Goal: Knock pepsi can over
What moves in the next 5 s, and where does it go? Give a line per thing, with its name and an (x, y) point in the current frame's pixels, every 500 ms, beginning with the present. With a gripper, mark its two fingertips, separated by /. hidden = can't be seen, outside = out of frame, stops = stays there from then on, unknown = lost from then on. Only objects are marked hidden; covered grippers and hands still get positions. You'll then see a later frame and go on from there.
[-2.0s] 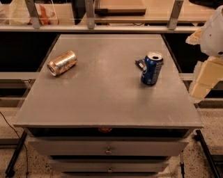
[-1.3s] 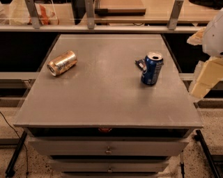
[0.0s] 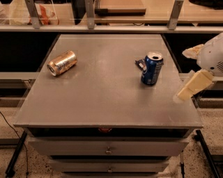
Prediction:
blue pepsi can: (152, 68) (152, 68) (152, 68) (152, 68) (152, 68) (152, 68) (152, 68) (152, 68) (152, 67) (153, 67) (154, 62)
robot gripper: (176, 100)/(183, 53) (161, 94)/(174, 52) (151, 87)/(167, 49) (148, 84)/(166, 50) (148, 84)/(166, 52) (147, 84)/(164, 55) (146, 83)/(161, 55) (144, 79)/(156, 58) (143, 74)/(152, 61) (144, 74)/(153, 62) (146, 70)/(155, 56)

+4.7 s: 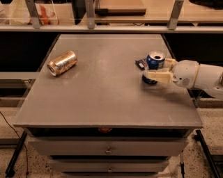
blue pepsi can: (153, 68) (155, 59) (149, 55) (140, 53) (131, 51) (126, 57) (124, 63) (124, 68) (123, 71) (122, 74) (121, 77)
robot gripper: (145, 74)/(154, 62) (146, 67)/(155, 53) (143, 65)/(148, 48) (137, 64)/(138, 46) (131, 64)/(127, 43) (128, 69)/(121, 50) (128, 74)/(118, 55) (129, 78)/(117, 60) (129, 80)/(116, 63) (128, 83)/(114, 66) (128, 86)/(114, 70)

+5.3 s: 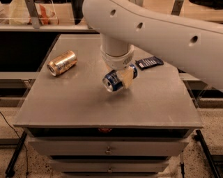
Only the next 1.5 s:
blue pepsi can: (120, 78) (119, 78) (115, 81) (112, 84)
robot gripper: (126, 87)/(112, 71) (125, 88)/(111, 71) (131, 91)/(105, 67) (138, 94)/(99, 63)

